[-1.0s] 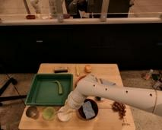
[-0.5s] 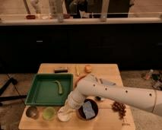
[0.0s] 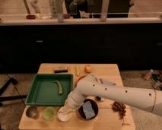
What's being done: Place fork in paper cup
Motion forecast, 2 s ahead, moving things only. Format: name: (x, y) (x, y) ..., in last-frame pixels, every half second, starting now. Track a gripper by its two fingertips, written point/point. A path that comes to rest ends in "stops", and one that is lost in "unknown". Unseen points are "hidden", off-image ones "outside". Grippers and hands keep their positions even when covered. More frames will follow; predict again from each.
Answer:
robot gripper: (59, 112)/(61, 115) (59, 112)/(61, 115) (59, 112)/(61, 115) (59, 112)/(61, 115) (61, 108)/(63, 118)

